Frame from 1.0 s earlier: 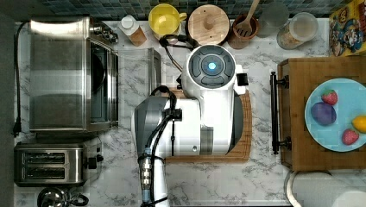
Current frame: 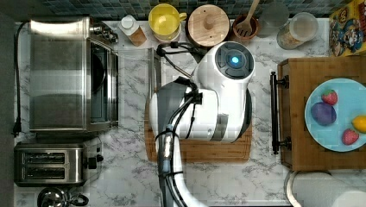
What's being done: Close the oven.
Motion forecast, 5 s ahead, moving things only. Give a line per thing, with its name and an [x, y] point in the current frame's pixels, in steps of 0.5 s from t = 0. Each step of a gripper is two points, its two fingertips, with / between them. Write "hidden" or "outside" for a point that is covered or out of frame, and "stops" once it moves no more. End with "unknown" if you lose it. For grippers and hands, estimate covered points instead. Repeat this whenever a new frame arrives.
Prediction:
glass toaster oven door: [138, 88] [138, 88] [138, 88] [138, 88] [138, 88] [138, 88] [138, 88] [138, 88] [136, 88] [128, 87] [118, 86]
gripper: [197, 94]/[191, 92] [186, 94]/[182, 93] [189, 90]/[185, 88] [185, 86]/[181, 84] [168, 93]/[165, 92] [163, 93]/[160, 92] [163, 95]/[160, 93] [163, 94]/[159, 93] [161, 93]/[157, 92] [142, 90]/[137, 90] [125, 84]/[120, 84]

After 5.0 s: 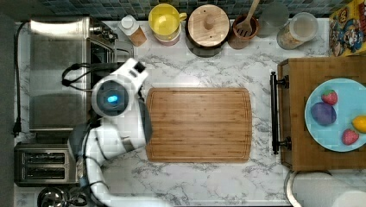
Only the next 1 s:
glass toaster oven door: [118, 86] [100, 86] [99, 86]
gripper: [125, 84]/[120, 84] [94, 102]/[89, 102] [88, 100]/[83, 100]

